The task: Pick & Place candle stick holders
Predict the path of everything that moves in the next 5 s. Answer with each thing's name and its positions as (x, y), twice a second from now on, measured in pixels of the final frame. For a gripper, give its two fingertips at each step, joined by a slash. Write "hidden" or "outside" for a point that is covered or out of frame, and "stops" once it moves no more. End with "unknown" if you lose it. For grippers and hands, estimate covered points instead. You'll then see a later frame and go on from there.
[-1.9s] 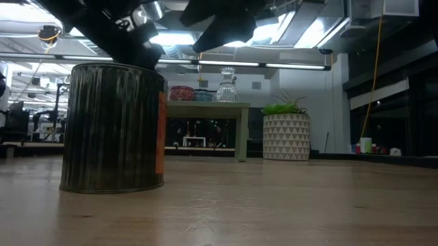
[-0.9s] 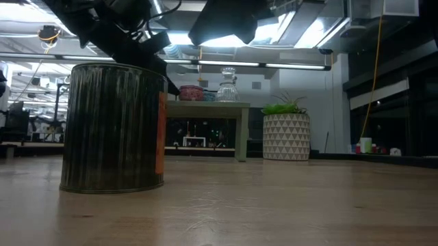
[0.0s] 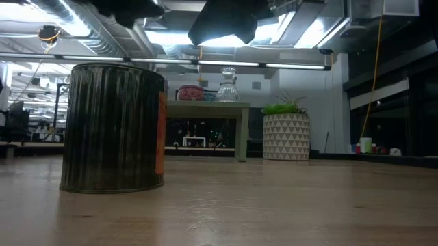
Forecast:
robot's left gripper: (164, 14)/(164, 14) outside outside outside outside outside outside outside outside outside outside
robot's right gripper: (194, 32)/(195, 35) (186, 23)/(187, 27) (274, 9)/(270, 15) (369, 29)/(361, 34) (365, 61)/(359, 63) (355, 96)/(351, 96) stops

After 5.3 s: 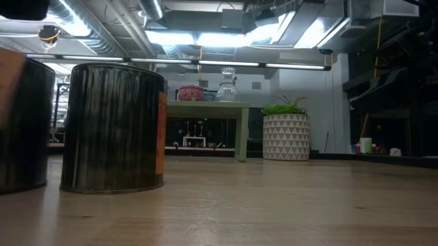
small floral tin candle holder: (8, 122) (33, 127) (57, 132) (71, 134) hidden hidden hidden hidden hidden hidden hidden
robot's left gripper: outside outside (50, 104)/(50, 104) (84, 107)/(84, 107) (100, 106)/(100, 106) (129, 97)/(129, 97) (129, 102)/(129, 102) (129, 102)/(129, 102) (117, 112)/(117, 112) (114, 115)/(113, 115) (114, 115)/(110, 113)
robot's right gripper: (355, 96)/(351, 97) (354, 96)/(351, 97) (355, 96)/(351, 97) (355, 96)/(351, 97) (355, 97)/(351, 97) (355, 96)/(351, 97) (365, 99)/(360, 99) (361, 100)/(357, 100) (339, 98)/(337, 98) stops

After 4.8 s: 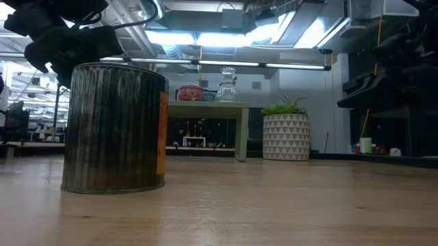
robot's left gripper: (113, 116)/(111, 115) (114, 116)/(109, 114) (113, 117)/(109, 116) (113, 117)/(113, 117) (113, 115)/(113, 115) (107, 114)/(107, 114) (104, 114)/(104, 114) (109, 111)/(109, 111) (114, 113)/(112, 113) (117, 105)/(109, 106) (109, 114)/(102, 115)

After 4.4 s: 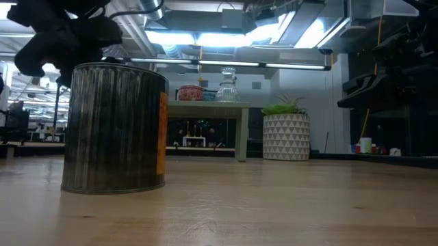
small floral tin candle holder: hidden hidden hidden hidden hidden (142, 48) (148, 62) (155, 79) (159, 86) (162, 90) (162, 90)
robot's left gripper: (118, 107)/(111, 108) (109, 111)/(102, 112) (115, 121)/(111, 123) (115, 118)/(115, 118) (118, 80)/(118, 80) (128, 27)/(128, 27) (147, 37)/(147, 37) (159, 74)/(159, 74) (162, 79)/(162, 79) (162, 78)/(163, 78) (165, 59)/(166, 59)

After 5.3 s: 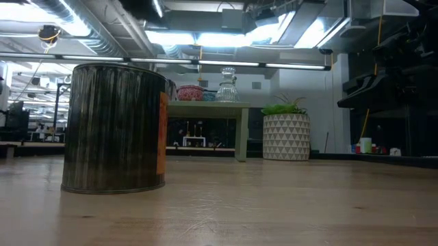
large dark ribbed metal candle holder: (116, 128) (116, 128) (116, 128) (116, 128) (116, 128) (116, 128) (128, 130) (146, 132) (159, 134) (165, 135) (159, 135)
robot's left gripper: (163, 28)/(162, 26) outside outside outside (144, 25)/(113, 19) (102, 77)/(54, 76) (106, 87)/(94, 88) (125, 95)/(124, 95) (137, 103)/(137, 103) (145, 116)/(144, 116) (144, 106)/(144, 106)

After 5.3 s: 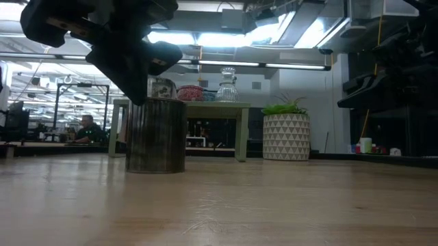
large dark ribbed metal candle holder: (157, 135) (145, 111) (145, 89) (146, 68) (147, 60) (149, 70) (150, 81) (151, 85) stops
robot's left gripper: (142, 105)/(142, 105) (134, 80)/(133, 80) (133, 38)/(133, 38) (140, 21)/(140, 21) (141, 42)/(141, 42) (146, 62)/(146, 62) (152, 64)/(152, 64) (155, 56)/(154, 55) (154, 27)/(150, 21) (153, 37)/(152, 35) (141, 62)/(140, 59)

